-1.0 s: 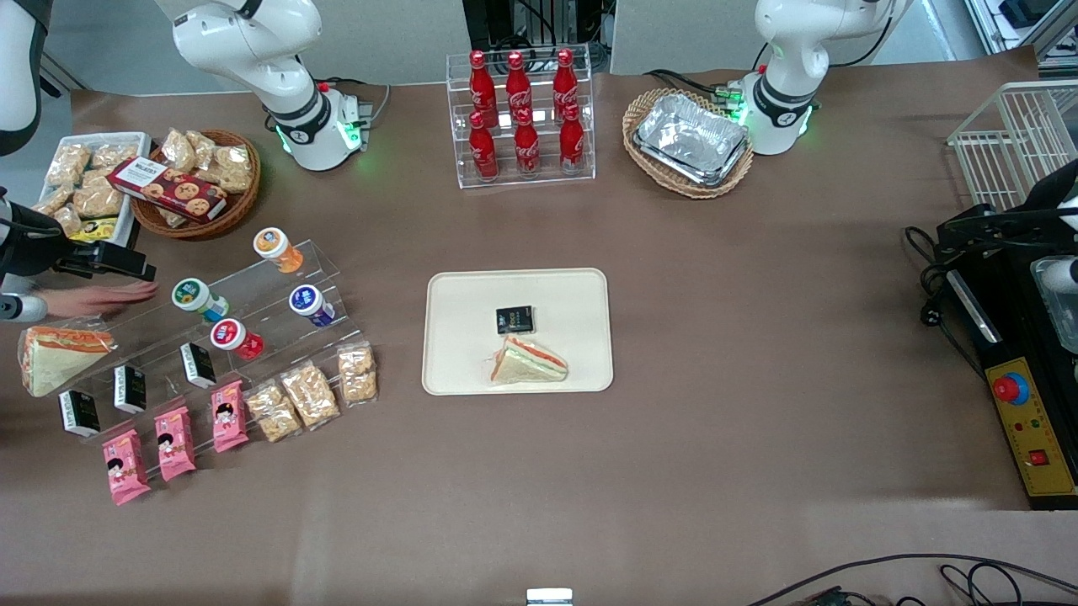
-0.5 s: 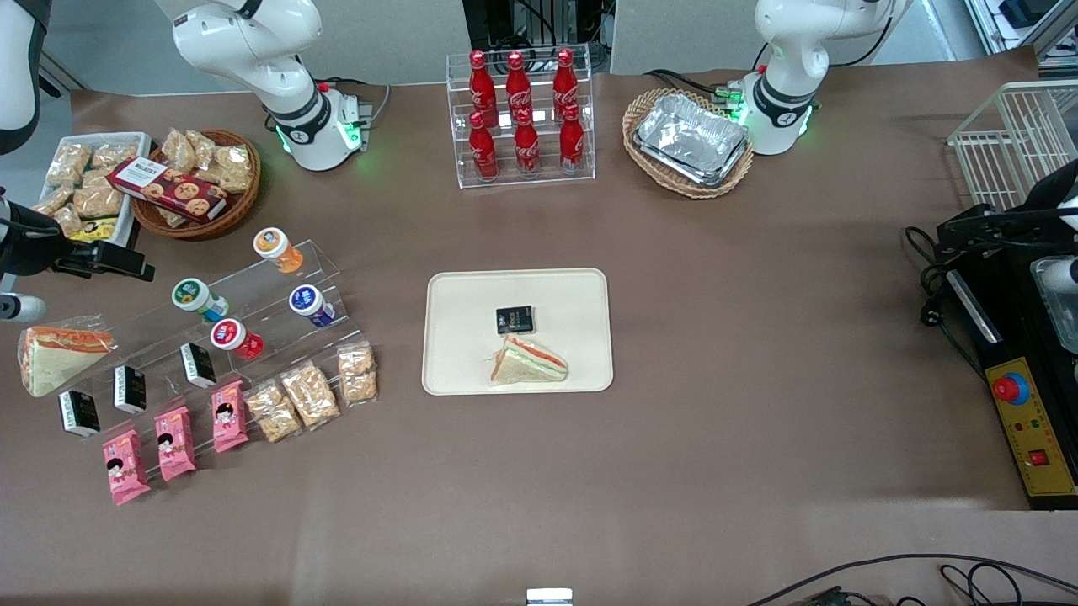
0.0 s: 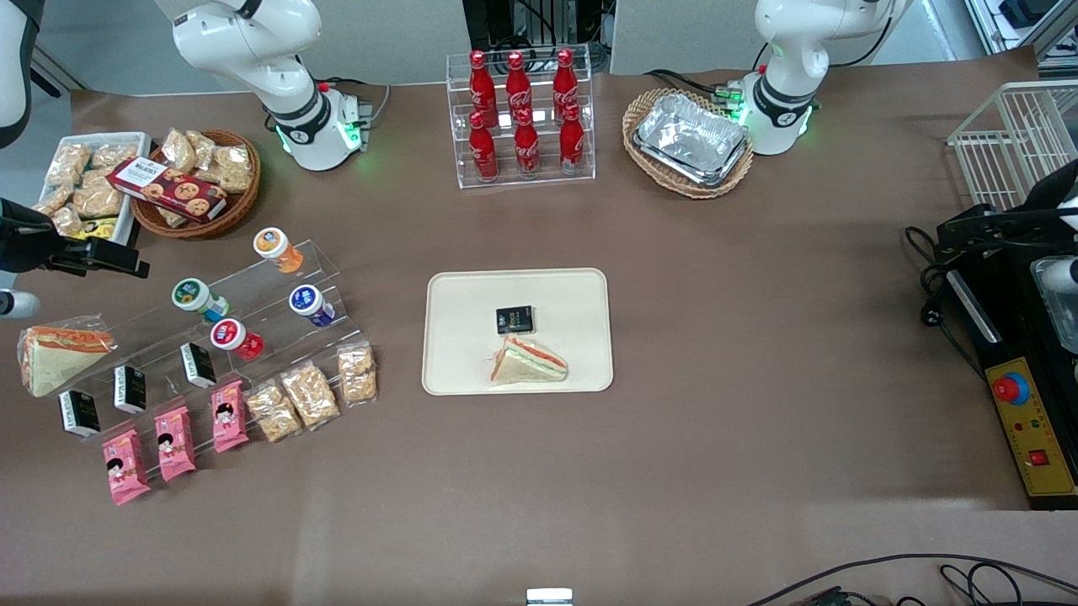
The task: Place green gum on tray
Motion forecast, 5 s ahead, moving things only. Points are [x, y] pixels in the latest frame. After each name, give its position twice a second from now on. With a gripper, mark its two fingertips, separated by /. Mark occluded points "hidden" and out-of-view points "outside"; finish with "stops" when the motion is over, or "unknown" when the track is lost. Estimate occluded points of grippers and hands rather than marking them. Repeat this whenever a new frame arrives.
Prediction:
green gum bottle: [199, 300] [199, 300] [199, 300] [199, 300] [199, 300] [199, 300] [194, 305] [205, 283] [216, 260] [245, 251] [317, 274]
gripper: [91, 270]/[146, 270] [77, 253]/[132, 252] [97, 248]/[150, 247] [137, 274]/[187, 274] [165, 289]/[211, 293] [180, 297]/[218, 300] [180, 301]/[209, 303] [135, 275]/[167, 277] [121, 246]/[155, 247] [251, 239]/[284, 245] [349, 272]/[379, 279]

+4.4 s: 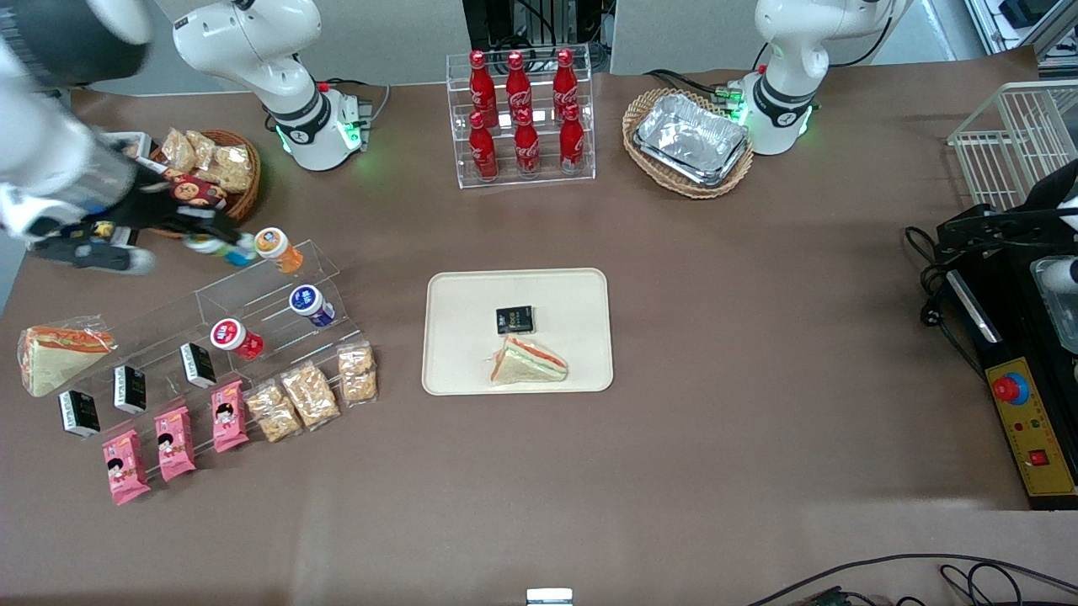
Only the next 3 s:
green gum bottle: [224, 244] [295, 267] [367, 290] [435, 311] stops
gripper: [209, 234]/[242, 239] [330, 267]/[360, 275] [391, 287]/[419, 294] [421, 304]/[446, 311] [433, 309]/[460, 316] [412, 312]/[453, 323] [314, 319]/[357, 327]

